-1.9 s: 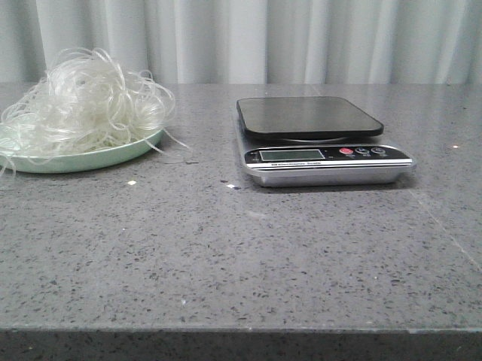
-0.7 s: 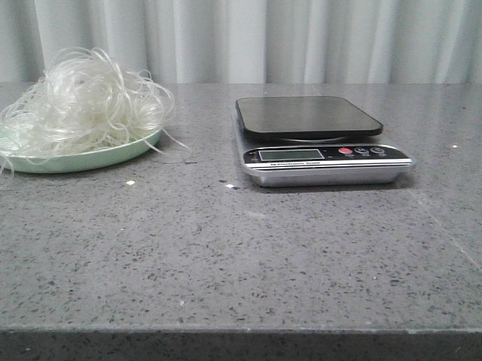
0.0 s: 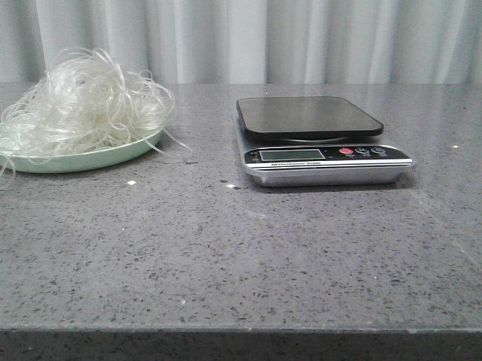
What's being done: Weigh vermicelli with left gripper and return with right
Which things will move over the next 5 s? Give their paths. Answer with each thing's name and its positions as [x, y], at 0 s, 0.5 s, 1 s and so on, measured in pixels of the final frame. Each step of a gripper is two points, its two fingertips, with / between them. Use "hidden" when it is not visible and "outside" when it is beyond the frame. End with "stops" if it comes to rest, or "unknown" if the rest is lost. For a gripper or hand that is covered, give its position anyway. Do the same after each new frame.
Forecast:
white vermicelli bundle: [87, 110] [87, 110] [88, 112] [90, 114] [90, 116] hidden hidden [321, 66] [324, 86] [325, 89] [330, 87]
left gripper: outside outside outside outside [107, 110]/[99, 104] outside outside [343, 49]/[330, 47] [338, 63]/[325, 60] [345, 77]/[319, 71] outside

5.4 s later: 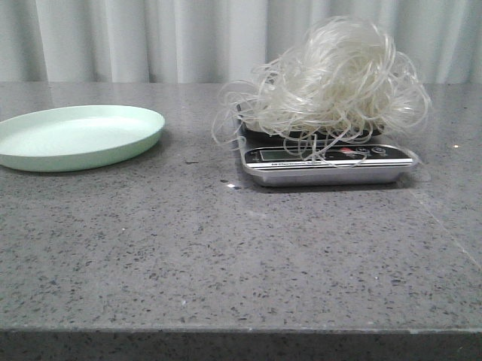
white vermicelli bundle: [333, 86] [333, 86] [333, 86] [333, 86] [333, 86] [328, 92] [318, 97] [312, 86] [296, 33] [224, 22] [119, 61]
digital kitchen scale: [319, 141] [319, 141] [319, 141] [319, 141] [319, 141] [317, 140] [310, 137] [300, 133] stops
right gripper: outside outside outside outside outside outside [323, 104]/[331, 94] [330, 74]/[336, 68] outside outside outside

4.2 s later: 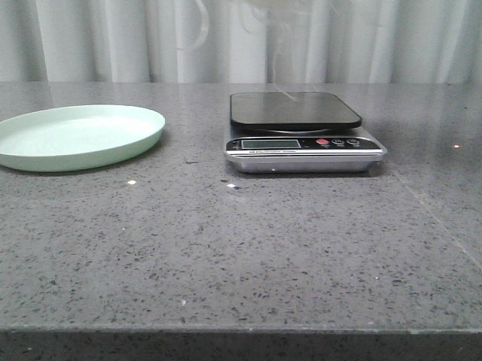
white vermicelli bundle: [285, 0] [180, 38] [76, 77] [60, 93] [65, 104] [69, 114] stops

